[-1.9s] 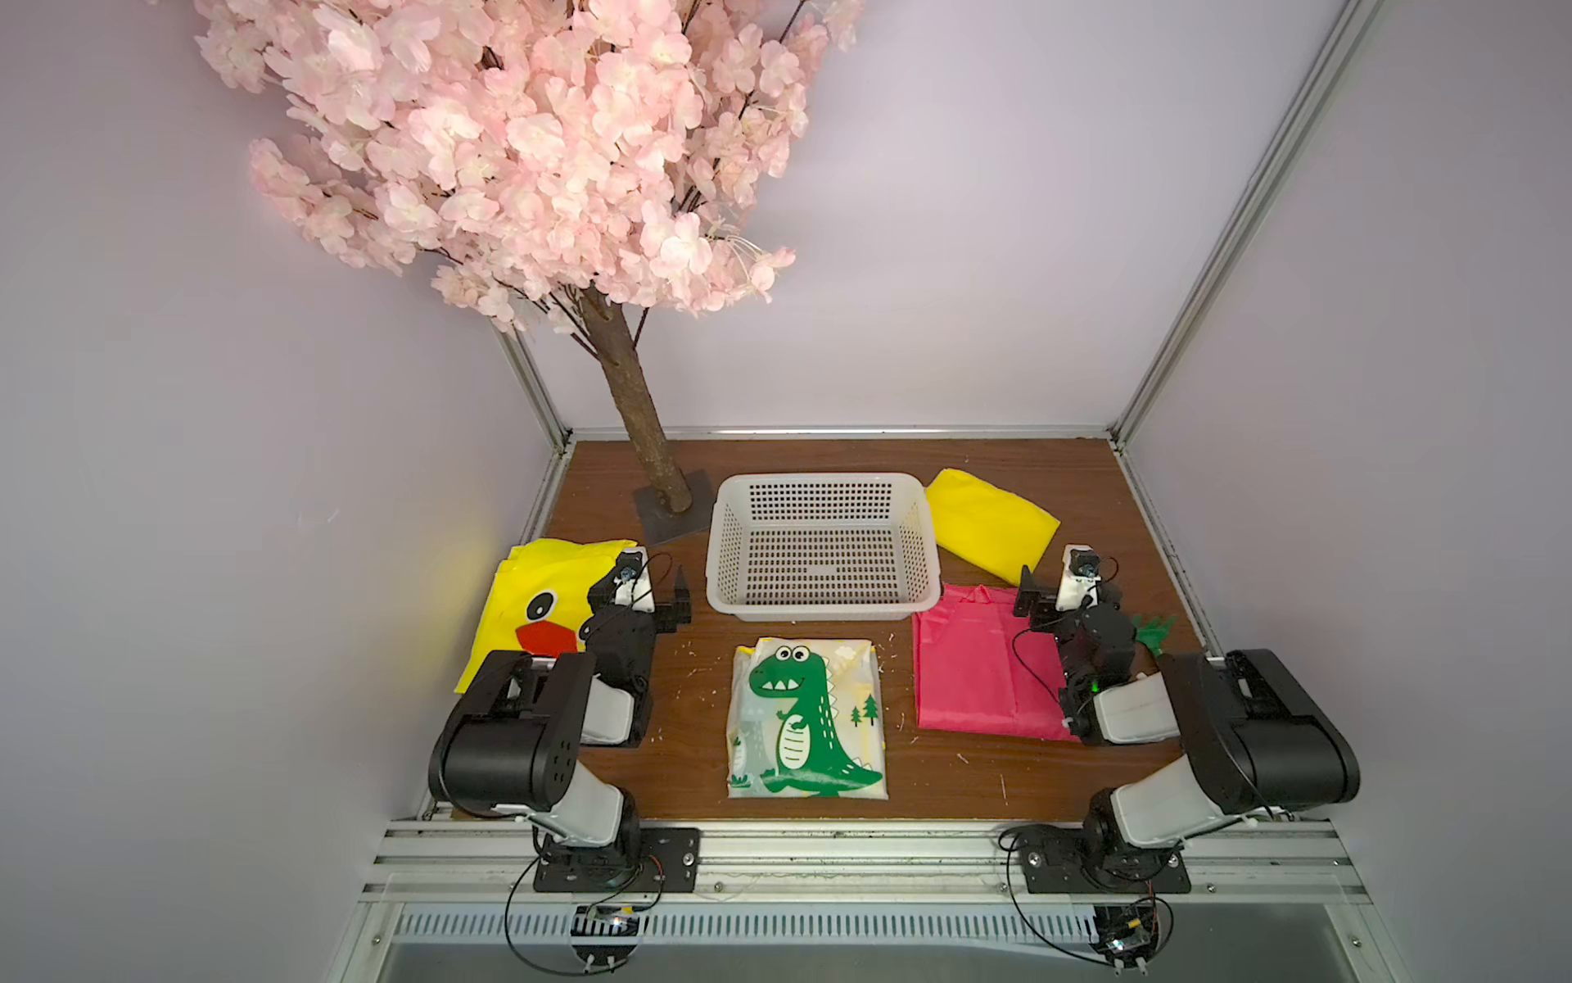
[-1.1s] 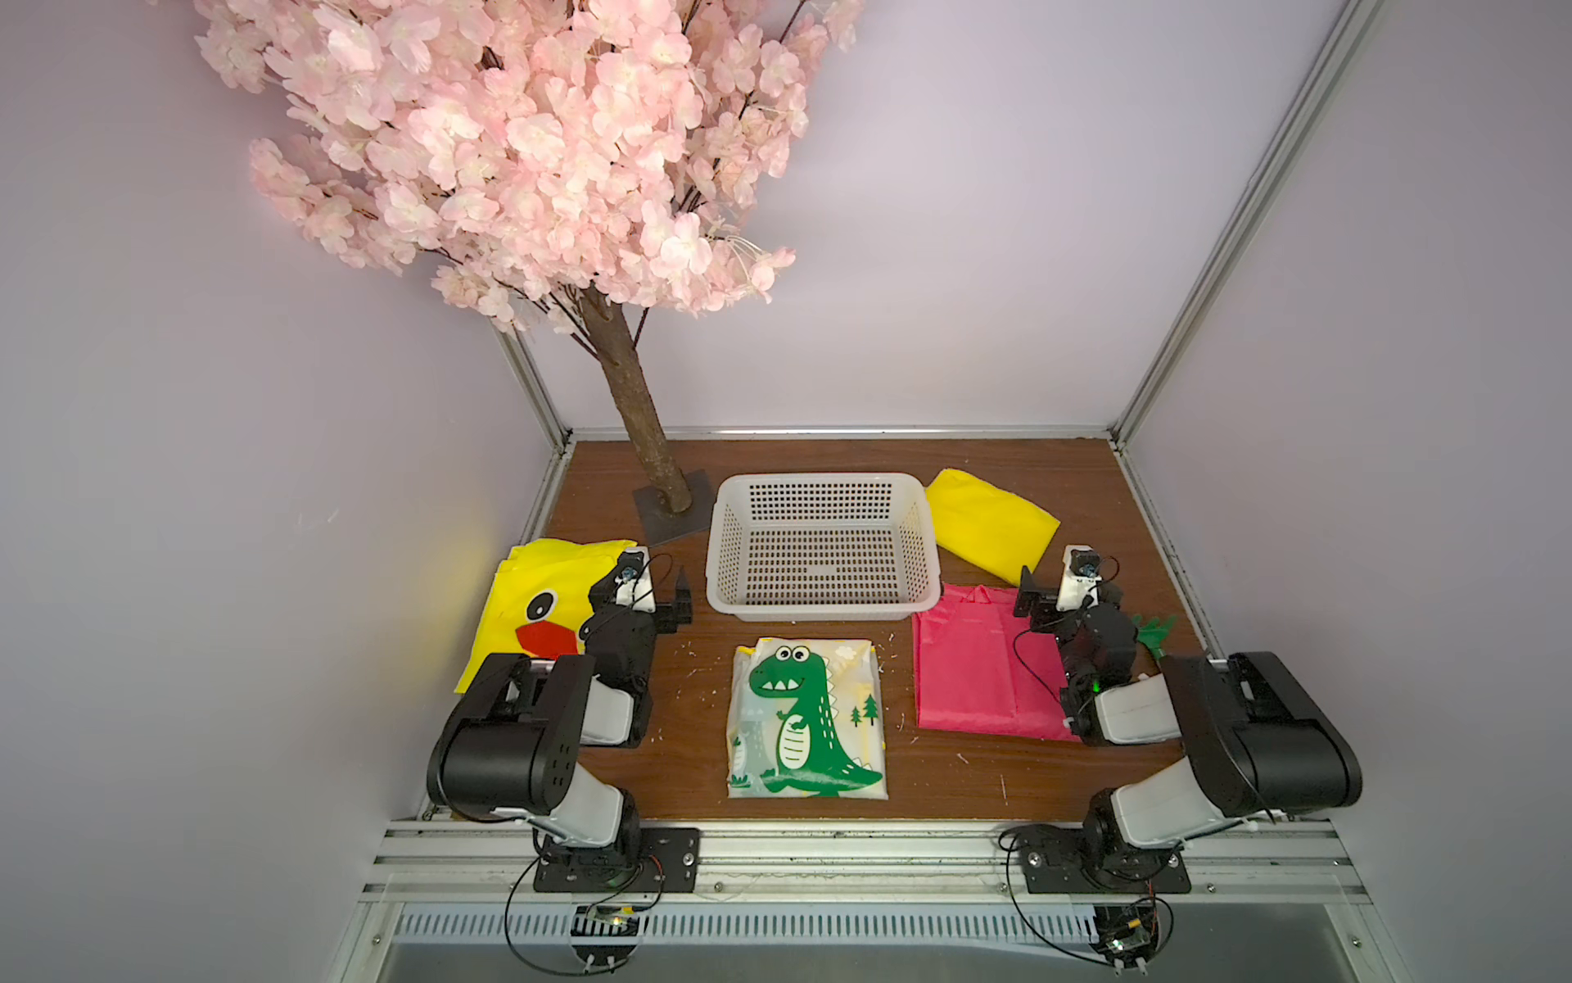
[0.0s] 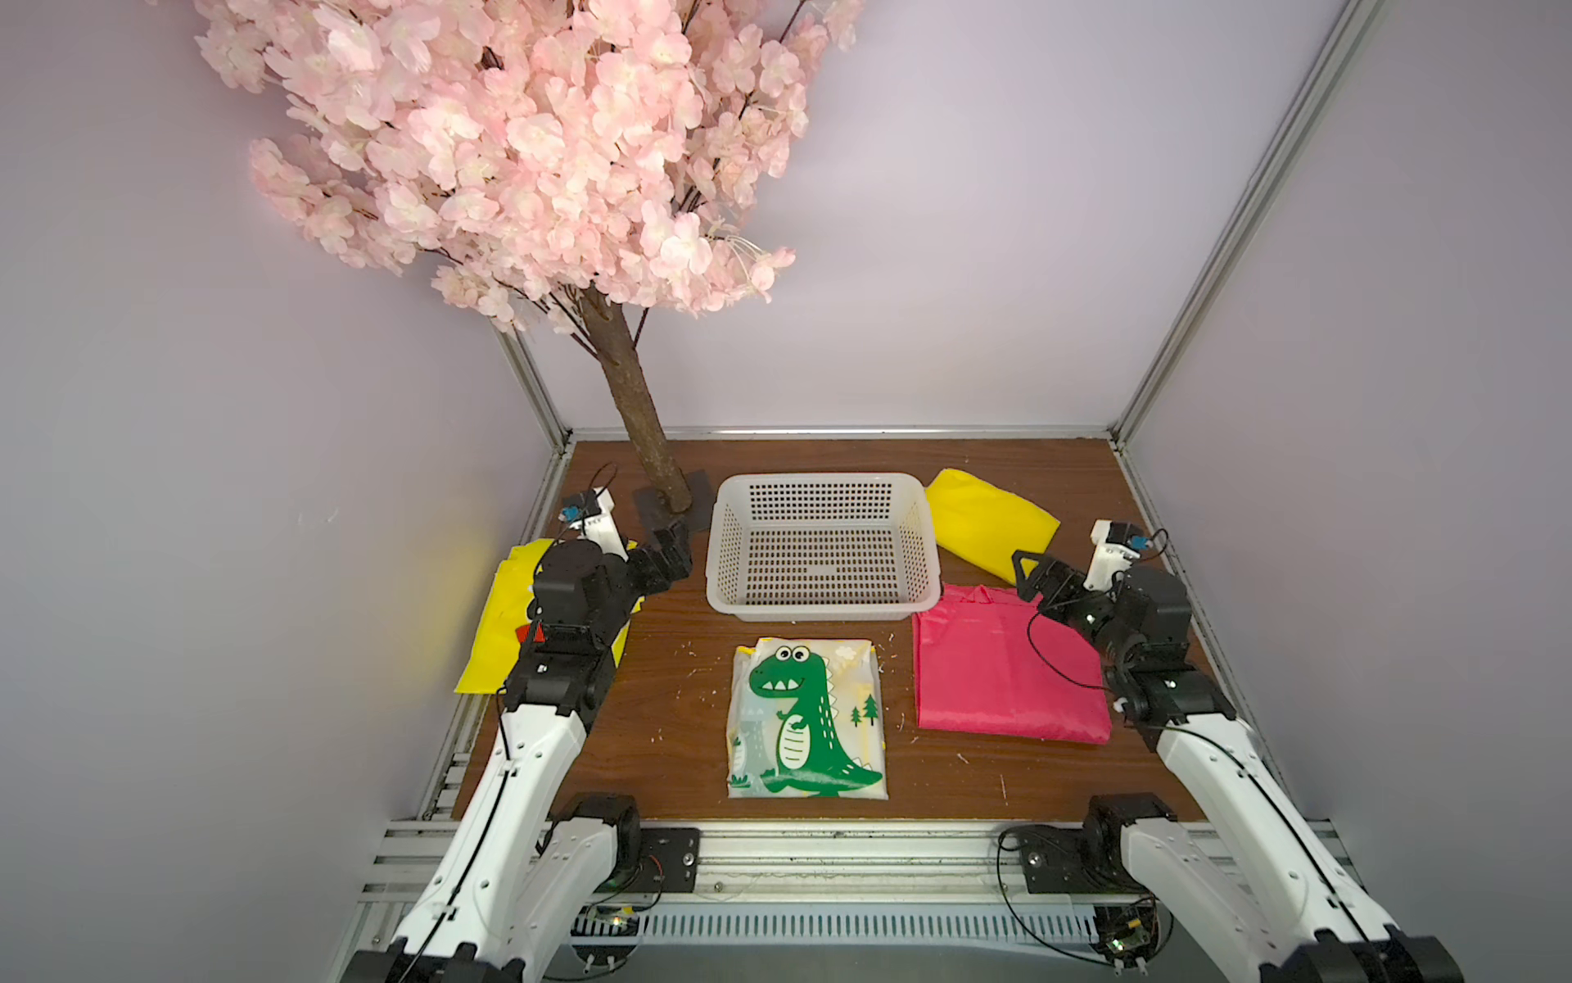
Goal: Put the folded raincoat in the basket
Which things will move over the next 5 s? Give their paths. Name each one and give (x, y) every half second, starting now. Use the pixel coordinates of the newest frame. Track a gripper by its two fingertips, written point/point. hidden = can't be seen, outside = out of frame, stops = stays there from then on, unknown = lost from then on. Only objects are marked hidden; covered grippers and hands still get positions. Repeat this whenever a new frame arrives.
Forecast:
folded dinosaur raincoat: (806, 718) (806, 718) (806, 718) (806, 718) (806, 718) (806, 718) (806, 716) (805, 705) (802, 685) (804, 686) (812, 718)
robot's left gripper: (627, 536)/(685, 520) (679, 647)/(723, 618) (718, 718)/(766, 693) (713, 737)/(761, 708) (717, 735)/(764, 706) (731, 729)/(758, 712) (746, 720)/(748, 719) (747, 698)/(749, 698) (748, 676)/(749, 675) (751, 653)/(752, 652) (751, 706)/(752, 705)
robot's right gripper: (1013, 554)/(1052, 572) (901, 666)/(937, 669) (854, 723)/(896, 723) (852, 724)/(893, 728) (847, 720)/(881, 724) (855, 722)/(873, 724) (863, 722)/(864, 722) (865, 717)/(866, 717) (857, 712)/(858, 712) (856, 692)/(857, 692) (875, 729)/(876, 729)

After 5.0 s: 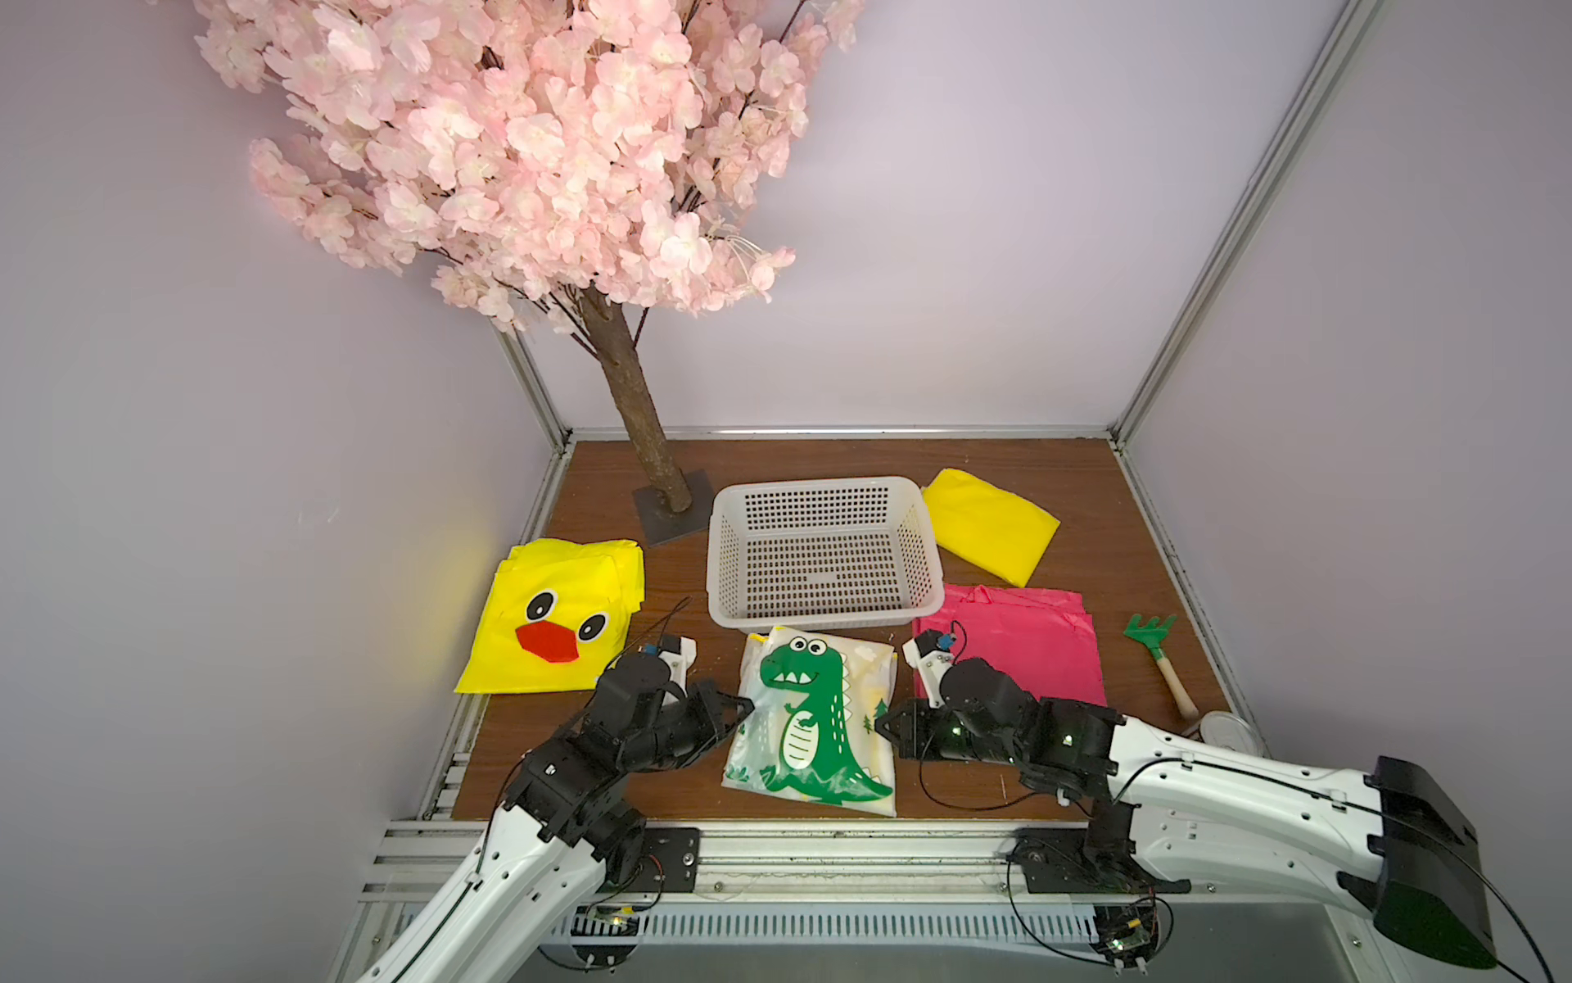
folded dinosaur raincoat: (813, 720) (813, 725) (806, 666) (827, 583) (819, 553) (816, 548) (811, 557) stops
robot's left gripper: (751, 708)/(752, 707) (748, 717)/(749, 716) (747, 653)/(748, 652) (770, 579)/(772, 579) (768, 532)/(769, 531) (768, 553)/(769, 552) (754, 568)/(787, 553) (738, 542)/(787, 524) (760, 529)/(807, 516) (769, 561)/(812, 544) (772, 531)/(815, 513)
robot's right gripper: (876, 729)/(876, 729) (879, 730)/(880, 730) (864, 678)/(865, 678) (875, 579)/(876, 579) (859, 533)/(860, 533) (857, 545)/(857, 545) (845, 550)/(862, 555) (839, 536)/(868, 544) (803, 502)/(830, 507) (808, 553)/(836, 561) (807, 536)/(834, 544)

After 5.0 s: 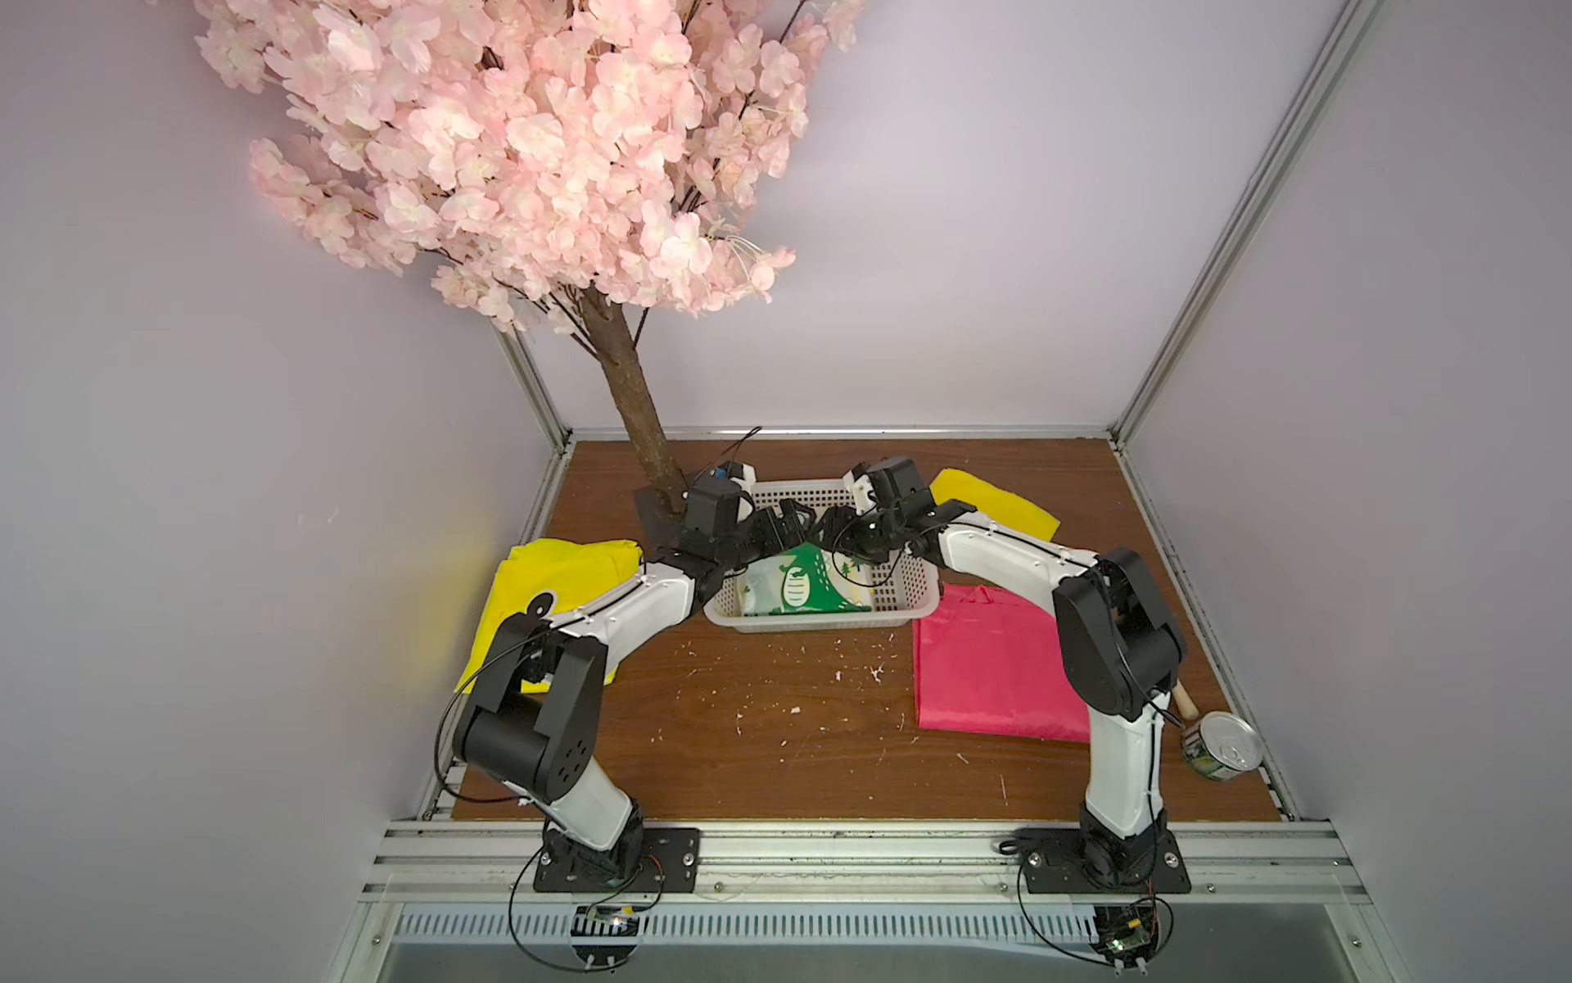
folded pink raincoat: (1007, 664) (1007, 664) (1007, 664) (1007, 664) (1007, 664) (1007, 664) (1001, 660) (1004, 663) (1030, 634) (1063, 595) (1077, 553)
robot's left gripper: (772, 531)/(815, 513) (788, 491)/(835, 481) (859, 576)/(911, 582) (889, 642)/(941, 647) (892, 669)/(943, 673) (904, 681)/(955, 686) (918, 681)/(966, 685) (939, 689)/(950, 690) (985, 678)/(987, 678) (1064, 635)/(1065, 636) (1081, 578)/(1083, 578)
robot's right gripper: (807, 536)/(834, 544) (843, 483)/(868, 492) (975, 549)/(1001, 563) (1074, 629)/(1103, 659) (1072, 654)/(1099, 689) (1086, 656)/(1113, 698) (1068, 660)/(1084, 689) (1071, 677)/(1071, 677) (1092, 639)/(1092, 639) (1131, 585)/(1132, 585) (1152, 555)/(1153, 555)

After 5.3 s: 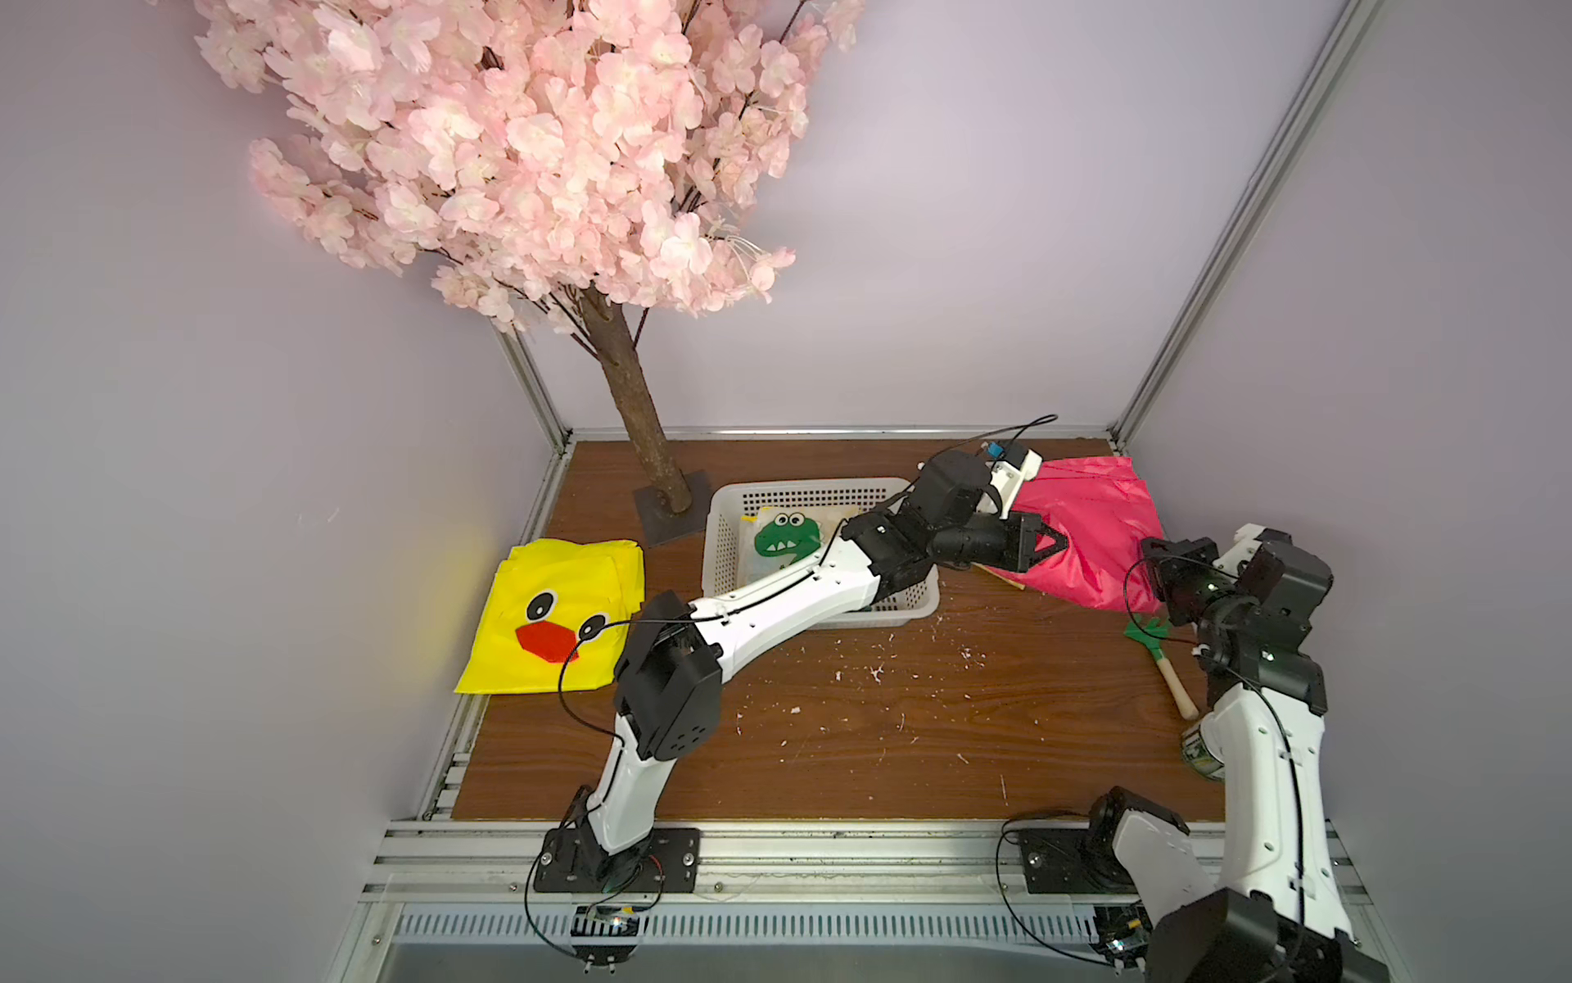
folded pink raincoat: (1076, 531) (974, 522) (885, 522) (833, 531) (824, 548) stops
robot's left gripper: (1065, 541)/(1067, 542) (951, 515)/(952, 516) (816, 513)/(817, 512) (783, 544)/(784, 543) (759, 565)/(786, 557) (729, 522)/(777, 512) (767, 512)/(812, 505) (773, 584)/(813, 570) (762, 545)/(803, 529) (787, 513)/(821, 495) (791, 546)/(823, 526)
robot's right gripper: (1144, 539)/(1144, 540) (1034, 522)/(1034, 522) (919, 521)/(919, 522) (891, 524)/(891, 525) (888, 548)/(901, 560) (883, 513)/(907, 533) (827, 497)/(854, 511) (832, 559)/(860, 573) (824, 532)/(851, 547) (825, 518)/(851, 533) (839, 537)/(864, 553)

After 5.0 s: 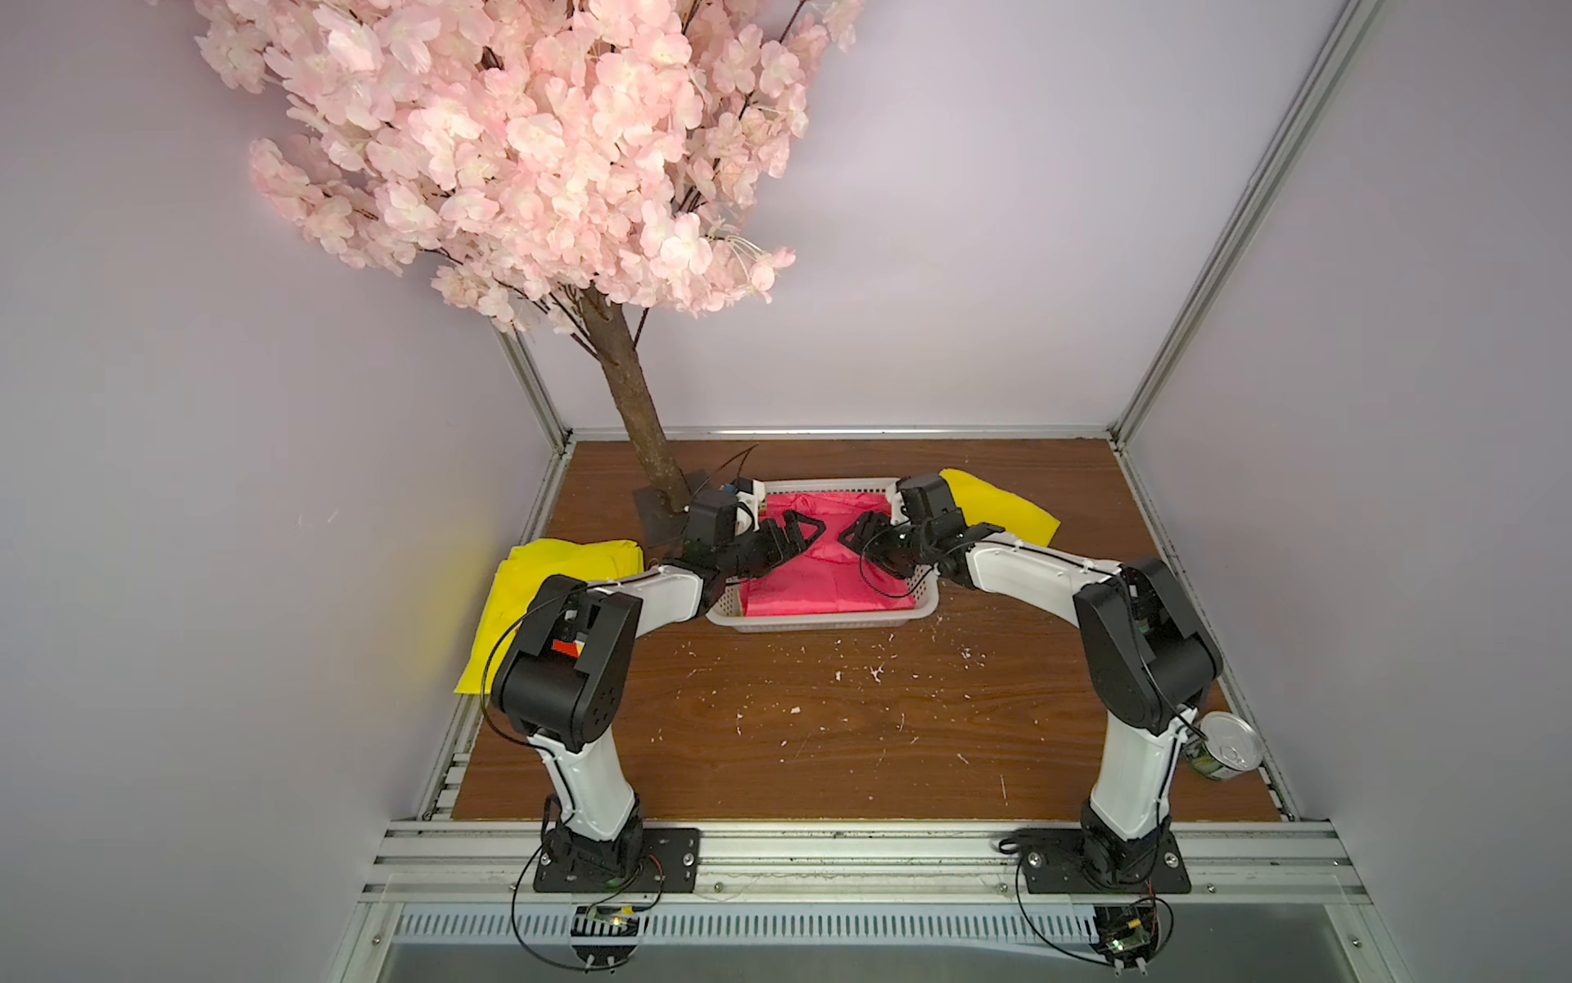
robot's left gripper: (791, 546)/(823, 526) (793, 510)/(829, 498) (782, 593)/(818, 579) (779, 548)/(818, 534) (794, 485)/(836, 476) (875, 476)/(922, 477) (887, 494)/(935, 495) stops
robot's right gripper: (839, 537)/(864, 553) (830, 518)/(855, 533) (831, 560)/(857, 574) (823, 531)/(848, 545) (910, 460)/(930, 479) (1032, 525)/(1048, 554) (1025, 552)/(1042, 578) (1024, 555)/(1037, 574) (1030, 571)/(1030, 571) (1032, 544)/(1050, 574) (1021, 559)/(1037, 587)

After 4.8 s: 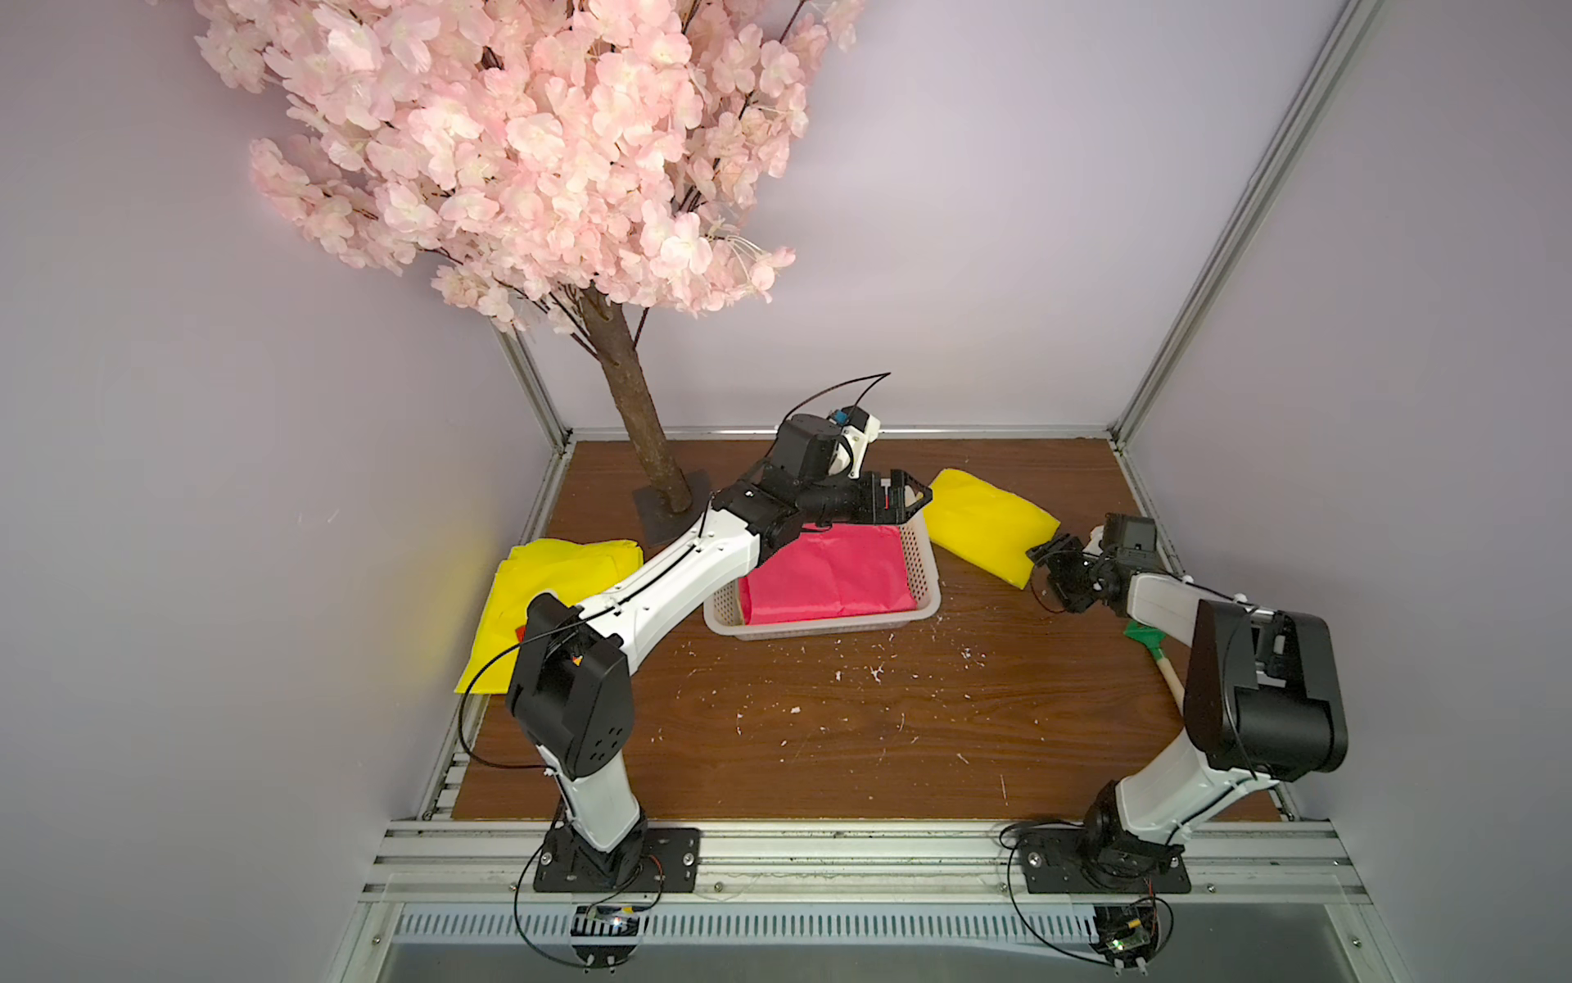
folded plain yellow raincoat: (990, 526) (987, 523) (982, 516) (982, 516) (982, 516) (982, 516) (982, 516) (980, 522) (994, 563) (1005, 612) (1005, 634)
robot's left gripper: (883, 495)/(931, 495) (883, 495)/(931, 495) (883, 495)/(931, 494) (885, 492)/(933, 492) (889, 494)/(937, 495) (892, 497)/(940, 498) (895, 502)/(942, 501) (896, 501)/(943, 501) (909, 533)/(958, 534) (903, 591)/(952, 592) (906, 631)/(958, 631)
robot's right gripper: (1028, 550)/(1046, 579) (1013, 551)/(1027, 579) (1011, 566)/(1012, 569) (1021, 545)/(1028, 555) (1028, 481)/(1058, 504) (1019, 470)/(1053, 487) (1001, 493)/(1033, 505) (1017, 507)/(1017, 507) (1035, 549)/(1036, 549) (1053, 595)/(1054, 595) (1039, 606)/(1070, 630)

